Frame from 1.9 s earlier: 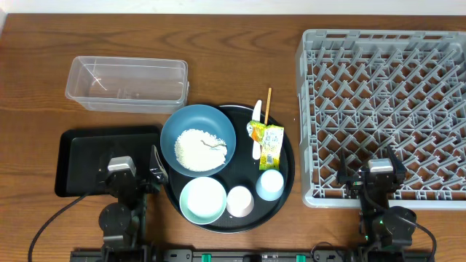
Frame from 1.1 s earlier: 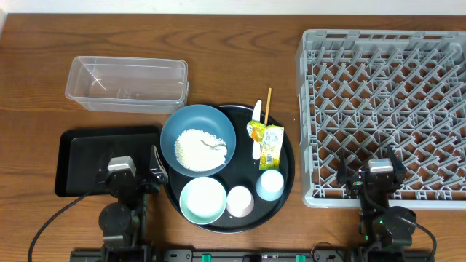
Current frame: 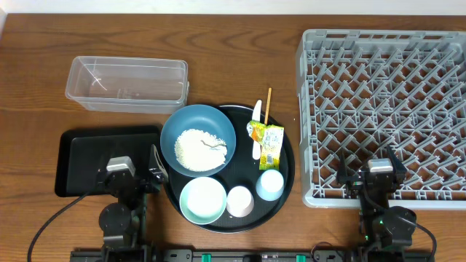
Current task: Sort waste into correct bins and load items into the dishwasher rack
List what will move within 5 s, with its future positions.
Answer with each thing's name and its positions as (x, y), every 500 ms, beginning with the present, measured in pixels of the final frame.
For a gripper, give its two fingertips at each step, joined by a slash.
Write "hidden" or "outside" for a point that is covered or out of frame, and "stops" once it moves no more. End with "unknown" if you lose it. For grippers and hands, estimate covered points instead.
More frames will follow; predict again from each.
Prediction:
crumpled white tissue: (213, 151) (213, 151) (213, 151) (213, 151) (213, 151) hidden hidden hidden hidden hidden (144, 98)
robot's left gripper: (117, 153)/(156, 148) (120, 155)/(156, 147) (123, 129)/(161, 121) (142, 132)/(178, 124) (187, 140)/(221, 137) (206, 150)/(226, 149) (221, 154)/(222, 154) (212, 131)/(213, 131) (161, 63)/(162, 63) (143, 66)/(158, 60) (231, 94)/(253, 94)
robot's right gripper: (342, 150)/(384, 146) (348, 146)/(390, 147) (352, 118)/(394, 120) (347, 106)/(388, 107) stops

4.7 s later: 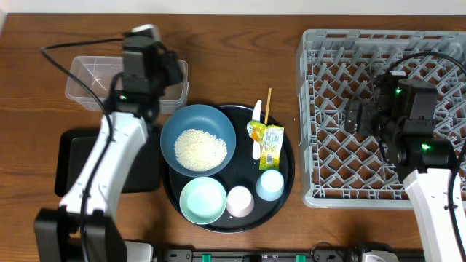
yellow snack wrapper: (268, 143) (268, 143) (268, 143) (272, 143) (228, 103) (151, 72) (138, 88) stops
robot's left gripper: (166, 59)/(184, 54) (246, 107)/(268, 109) (254, 122)/(272, 124) (262, 125)/(263, 126) (214, 60)/(215, 60) (112, 59)/(113, 58) (118, 77)/(153, 63) (228, 112)/(263, 121) (233, 141)/(253, 146) (237, 148)/(240, 149) (236, 146)/(237, 146)

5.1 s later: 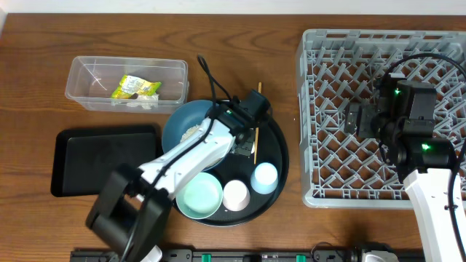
large blue bowl: (199, 135) (189, 131) (147, 138) (125, 144) (120, 132) (114, 125) (114, 125) (114, 127) (112, 129) (120, 128) (157, 120)
white rice: (203, 145) (191, 144) (151, 152) (122, 161) (114, 159) (117, 162) (119, 161) stops
robot's left gripper: (237, 143)/(238, 143) (231, 140)/(232, 140) (185, 124)/(186, 124) (148, 119)/(148, 118) (124, 116)/(125, 116) (113, 116)/(113, 115) (112, 116)/(112, 116) (112, 116)/(112, 116) (110, 120)/(110, 119) (114, 116)/(114, 116) (165, 112)/(165, 112)

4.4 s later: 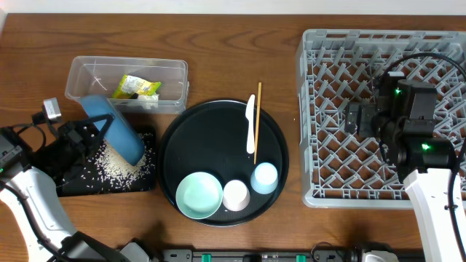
large blue bowl: (113, 130) (149, 122) (186, 114) (212, 123) (226, 133) stops
light blue cup: (264, 178) (264, 178) (264, 178) (264, 178) (264, 178) (264, 178) (264, 178) (264, 178) (264, 178) (264, 172) (263, 165)
white plastic knife: (250, 124) (250, 124) (250, 124) (254, 125) (272, 130) (273, 132) (273, 132) (273, 132) (273, 132) hidden hidden
wooden chopstick: (258, 123) (258, 123) (258, 123) (261, 124) (278, 129) (275, 131) (274, 131) (273, 130) (272, 130) hidden hidden
robot's left gripper: (111, 116)/(111, 116) (152, 113)/(152, 113) (215, 109)/(215, 109) (245, 119)/(247, 119) (218, 133)/(240, 132) (123, 145)/(150, 128) (106, 170)/(132, 145) (103, 175)/(129, 149) stops
robot's right gripper: (347, 108)/(388, 108) (348, 106)/(388, 106) (348, 106)/(388, 106) (347, 108)/(388, 108) (340, 111)/(379, 110) (295, 129)/(328, 118) (258, 173)/(287, 154) (257, 178)/(288, 163) (254, 178)/(280, 166) (257, 176)/(278, 169) (260, 175)/(277, 169)

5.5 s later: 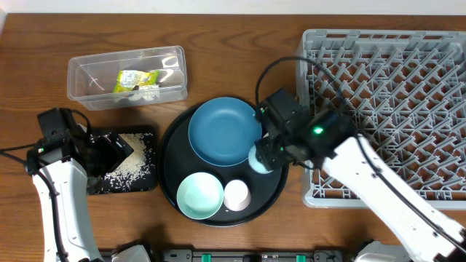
light blue cup: (263, 158) (336, 136) (410, 114) (459, 131) (452, 138) (444, 145) stops
robot's right gripper: (262, 155)/(280, 148) (318, 119)/(339, 117) (417, 107)/(439, 115) outside (462, 126)/outside (448, 124)/outside (378, 89)/(409, 93) (249, 150)/(273, 130) (221, 190)/(241, 166) (228, 197)/(249, 176) (231, 201)/(249, 183)

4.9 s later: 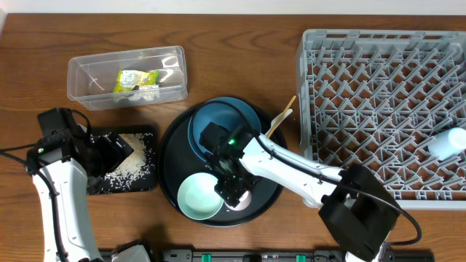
pale pink cup: (238, 195) (239, 194) (239, 193) (250, 177) (318, 120) (419, 85) (447, 91) (444, 98) (441, 104) stops
robot's right gripper: (230, 202)/(249, 183) (233, 200)/(248, 185) (235, 199)/(249, 185) (240, 181)/(255, 168) (326, 114)/(349, 111) (432, 84)/(455, 93) (452, 89)/outside (448, 94)/outside (440, 91)/outside (430, 80)/(451, 88) (434, 94)/(448, 99)

